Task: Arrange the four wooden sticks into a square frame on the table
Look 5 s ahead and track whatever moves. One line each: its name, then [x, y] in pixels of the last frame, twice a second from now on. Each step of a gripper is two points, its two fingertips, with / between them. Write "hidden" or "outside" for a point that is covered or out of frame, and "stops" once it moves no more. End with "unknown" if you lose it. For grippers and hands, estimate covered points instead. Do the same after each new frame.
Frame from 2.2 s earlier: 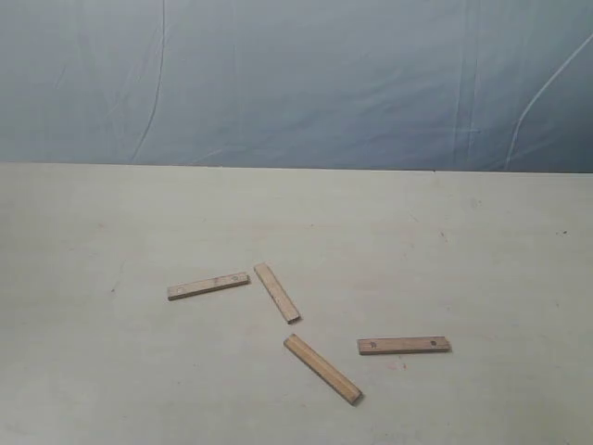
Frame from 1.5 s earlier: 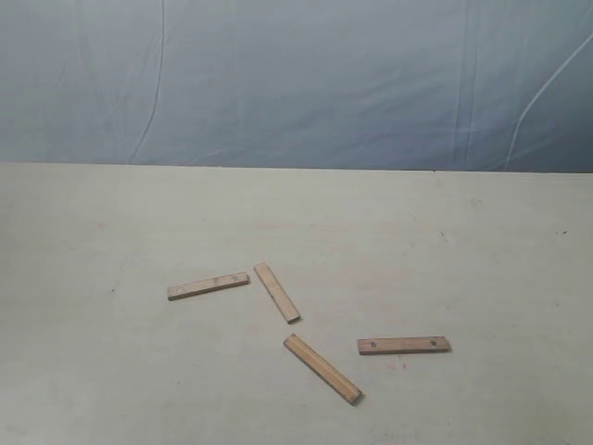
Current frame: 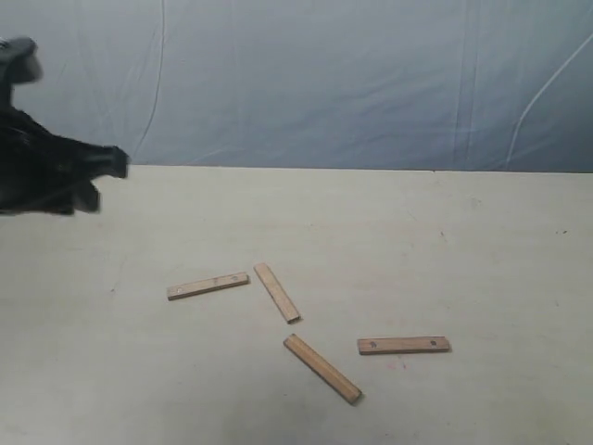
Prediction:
plain golden wooden stick: [322, 369] [322, 369] [322, 369] [322, 369] [317, 370] [282, 352] [210, 318] [184, 313] [181, 318] [182, 316] [183, 314]
robot's left gripper: [77, 207]/[102, 204] [247, 337]/[294, 323] [291, 354]/[334, 338] [301, 369]/[343, 353] [308, 378]/[337, 366] [293, 372]/[312, 369] [201, 301]/[221, 299] [163, 301]/[182, 297] [172, 317]/[190, 313] [170, 313]/[197, 307] [127, 234]/[128, 234]

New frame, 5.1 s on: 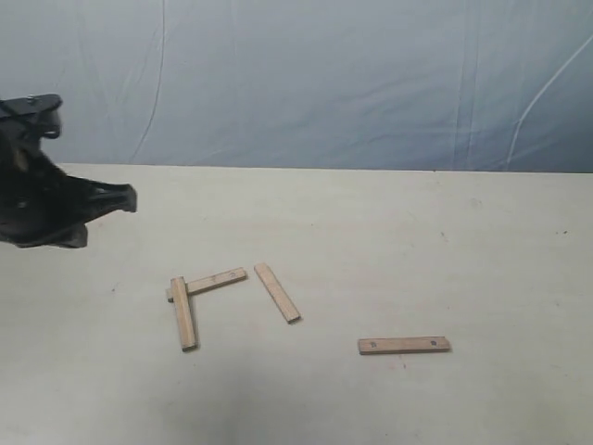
plain golden wooden stick: [183, 313] [183, 313] [183, 313] [183, 313] [183, 313] [183, 313] [183, 313] [183, 313] [189, 301] [197, 286] [254, 272]
pale wooden stick with two dots: [207, 285] [207, 285] [207, 285] [207, 285] [207, 285] [207, 285] [207, 285] [207, 285] [212, 273] [220, 258] [278, 245]
plain pale wooden stick: [277, 293] [277, 293] [277, 293] [277, 293] [277, 293] [277, 293] [277, 293] [275, 295] [268, 285] [262, 270] [312, 258]
robot's left gripper: [83, 238]/[83, 238] outside outside outside outside outside stops
robot's right gripper: outside outside outside outside [429, 170]/[454, 165] [318, 254]/[353, 237] [251, 290]/[285, 273] [258, 305]/[285, 291] [248, 276]/[264, 271] [233, 296]/[249, 291] [296, 216]/[313, 212]

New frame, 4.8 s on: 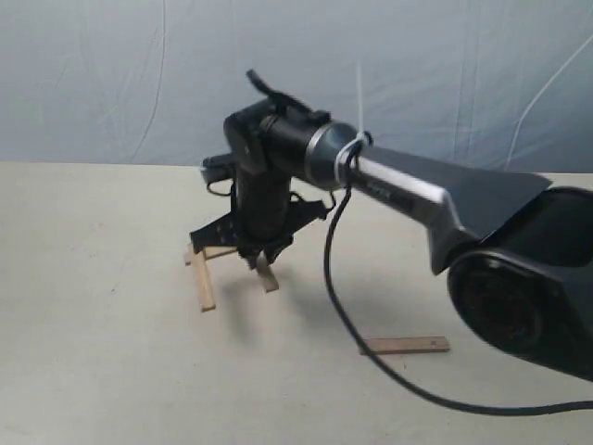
plain golden wooden stick: [201, 276] [335, 266] [325, 268] [315, 271] [302, 276] [277, 295] [271, 299] stops
pale wooden stick with two dots: [224, 249] [358, 239] [349, 244] [340, 248] [329, 256] [304, 275] [299, 279] stops
plain pale wooden stick: [258, 261] [395, 253] [384, 261] [374, 270] [360, 279] [333, 295] [327, 298] stops
brown wooden stick with two dots: [404, 346] [404, 346] [380, 329] [356, 313] [332, 303] [306, 319] [301, 323] stops
robot's right gripper: [253, 261]/[270, 256] [386, 260]/[403, 256] [416, 307]/[434, 306] [415, 323]/[432, 322] [334, 274]/[352, 275] [318, 301]/[335, 301] [320, 264]/[346, 266] outside outside outside outside

